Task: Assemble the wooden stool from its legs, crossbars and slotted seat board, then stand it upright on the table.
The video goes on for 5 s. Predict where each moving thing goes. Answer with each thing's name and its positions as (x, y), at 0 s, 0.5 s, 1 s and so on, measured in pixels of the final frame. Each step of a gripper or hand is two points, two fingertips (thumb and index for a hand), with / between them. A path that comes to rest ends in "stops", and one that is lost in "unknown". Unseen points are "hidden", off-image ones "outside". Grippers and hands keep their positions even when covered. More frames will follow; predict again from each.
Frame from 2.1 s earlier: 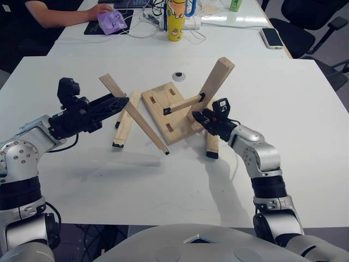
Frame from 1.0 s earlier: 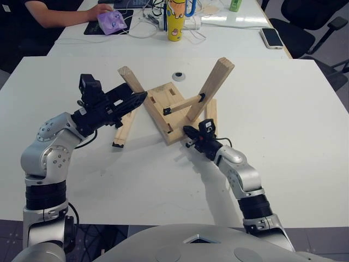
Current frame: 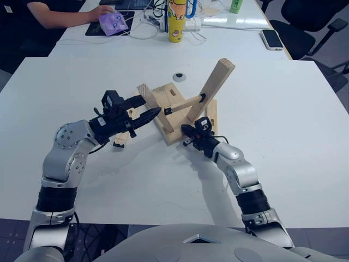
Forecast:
slotted wooden seat board: (172, 113) (174, 113) (175, 114) (174, 114) (175, 113) (177, 110) (178, 106) (179, 104) stops
wooden stool leg: (156, 108) (161, 109) (163, 109) (163, 110) (162, 108) (159, 102) (157, 97) (154, 91) stops
wooden crossbar with black ends: (185, 104) (188, 105) (188, 105) (187, 106) (187, 105) (186, 102) (184, 99) (182, 96) stops
left gripper: (148, 98)/(161, 109) (155, 98)/(168, 109) (157, 99)/(170, 110) (157, 99)/(169, 110) (156, 96)/(167, 108) (154, 90)/(164, 103) (152, 84)/(160, 98) (140, 74)/(153, 93) (125, 103)/(140, 106) (115, 70)/(117, 70) (110, 60)/(112, 60)
right gripper: (181, 127)/(183, 125) (178, 130)/(180, 128) (174, 124)/(176, 122) (171, 112)/(172, 110) (172, 109)/(173, 107) (180, 119)/(181, 118) (178, 124)/(180, 122) (173, 120)/(175, 118) (170, 109)/(172, 107) (242, 68)/(245, 68) (260, 54)/(262, 53)
human hand: (109, 13)/(115, 10) (112, 15)/(118, 13) (113, 17)/(119, 15) (113, 19)/(119, 16) (112, 19)/(117, 16) (110, 16)/(115, 13) (107, 13)/(113, 10) stops

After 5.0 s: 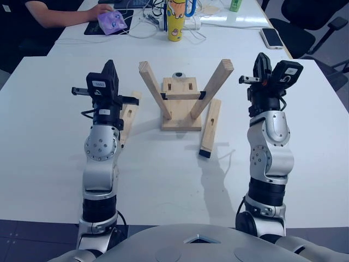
wooden stool leg: (210, 128) (210, 128) (210, 128) (210, 128) (210, 128) (211, 128) (212, 127) (213, 127) (213, 127) (216, 126) (222, 123)
left gripper: (110, 60)/(112, 60) outside outside outside outside (108, 12)/(112, 11) (105, 40)/(108, 40) (102, 69)/(105, 69) (114, 84)/(116, 84) (122, 86)/(124, 86) (122, 88)/(124, 88)
right gripper: (260, 54)/(262, 53) outside outside outside outside (235, 33)/(240, 32) (223, 82)/(231, 81) (212, 132)/(223, 129) (210, 129)/(221, 127) (207, 122)/(218, 120) (214, 126)/(226, 124)

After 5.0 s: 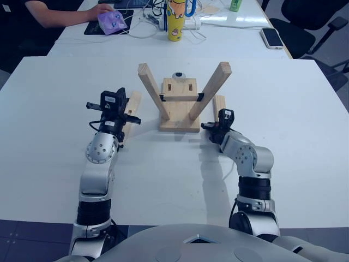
slotted wooden seat board: (179, 104) (179, 104) (167, 108) (163, 109) (159, 111) (158, 112) (161, 112) (168, 112) (169, 116) (178, 119) (179, 119)
wooden stool leg: (154, 92) (154, 92) (128, 83) (125, 83) (122, 81) (115, 74) (119, 73) (129, 70) (162, 61) (194, 64) (199, 64)
wooden stool leg: (210, 91) (210, 91) (176, 99) (170, 102) (162, 105) (137, 106) (134, 106) (134, 104) (131, 83) (148, 71) (152, 69)
wooden crossbar with black ends: (181, 97) (181, 97) (151, 97) (148, 97) (142, 97) (127, 92) (128, 90) (133, 86) (149, 77) (172, 72) (176, 72)
wooden stool leg: (127, 119) (127, 119) (127, 119) (126, 119) (123, 118) (113, 114) (113, 113) stops
wooden crossbar with black ends: (122, 113) (122, 113) (122, 113) (121, 113) (119, 112) (112, 107) stops
left gripper: (122, 88)/(124, 88) (137, 127)/(139, 128) (138, 127)/(140, 128) (153, 134)/(155, 136) (164, 139)/(165, 141) (154, 132)/(155, 134) (154, 131)/(155, 134) (154, 131)/(156, 133) (147, 120)/(148, 122) (153, 111)/(155, 114) (155, 109)/(157, 111)
right gripper: (214, 126)/(226, 124) (213, 126)/(220, 124) (174, 130)/(176, 129) (168, 115)/(170, 113) (161, 103)/(162, 101) (147, 108)/(148, 105) (170, 106)/(171, 104) (186, 110)/(186, 108) (180, 128)/(181, 125) (174, 131)/(174, 129) (202, 118)/(203, 116)

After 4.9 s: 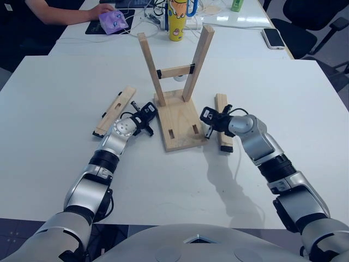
wooden stool leg: (198, 63) (201, 65) (203, 67) stops
wooden stool leg: (114, 111) (114, 112) (113, 112) (113, 112) (114, 111) (120, 111) (127, 110) stops
wooden crossbar with black ends: (112, 105) (112, 105) (111, 105) (111, 105) (111, 106) (112, 106) (112, 106) (112, 106) (112, 106) (100, 90) (136, 93)
left gripper: (155, 109)/(157, 111) (154, 107)/(155, 109) (152, 105)/(154, 107) (137, 104)/(141, 107) (114, 106)/(120, 109) (104, 108)/(114, 113) (107, 110)/(119, 114) (105, 112)/(118, 114) (106, 113)/(115, 115) (93, 100)/(103, 101) (125, 105)/(135, 109)
right gripper: (201, 119)/(202, 117) (204, 114)/(205, 112) (207, 109)/(208, 107) (204, 109)/(206, 107) (199, 113)/(200, 112) (195, 116)/(197, 115) (195, 117)/(196, 116) (193, 118)/(195, 116) (193, 115)/(195, 114) (186, 114)/(189, 112) (180, 107)/(182, 105)

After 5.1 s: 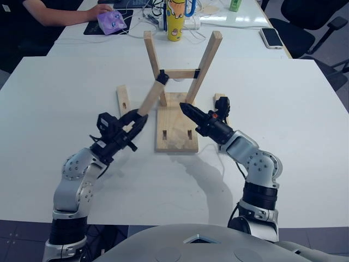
wooden crossbar with black ends: (151, 98) (170, 108) (172, 112) (189, 107) (231, 94) (237, 98) (234, 102) (232, 104) (231, 105) (229, 106) (226, 106)
left gripper: (139, 109)/(148, 115) (158, 116)/(166, 123) (160, 120)/(168, 127) (156, 114)/(168, 123) (145, 102)/(164, 115) (152, 100)/(172, 114) (156, 102)/(176, 117) (156, 102)/(176, 117) (155, 102)/(175, 117) stops
right gripper: (180, 105)/(181, 103) (178, 90)/(184, 84) (182, 93)/(183, 86) (200, 88)/(202, 82) (244, 75)/(249, 70) (248, 79)/(254, 76) (244, 84)/(249, 82) (240, 86)/(245, 84) (237, 88)/(242, 87) (234, 90)/(239, 89) (231, 87)/(240, 87)

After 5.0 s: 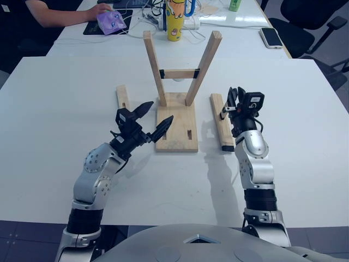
wooden crossbar with black ends: (226, 106) (226, 104) (226, 105) (226, 105) (226, 105) (228, 106) (228, 106) (227, 106) (226, 106) (228, 106) (235, 102)
wooden stool leg: (222, 122) (222, 122) (222, 122) (222, 122) (222, 122) (223, 123) (223, 123) (222, 123) (222, 122) (222, 121) (228, 116)
left gripper: (153, 102)/(173, 115) (153, 102)/(173, 114) (151, 100)/(172, 112) (149, 97)/(170, 109) (147, 96)/(168, 107) (147, 97)/(168, 108) (146, 98)/(167, 109) (145, 100)/(166, 111) (144, 102)/(165, 113) stops
right gripper: (231, 87)/(240, 87) (263, 1)/(269, 0) (240, 44)/(246, 43) (228, 62)/(234, 62) (244, 31)/(250, 30) (240, 42)/(245, 41) (227, 76)/(234, 75) (222, 98)/(233, 96) (217, 120)/(231, 116) (214, 128)/(230, 125) (221, 126)/(238, 123)

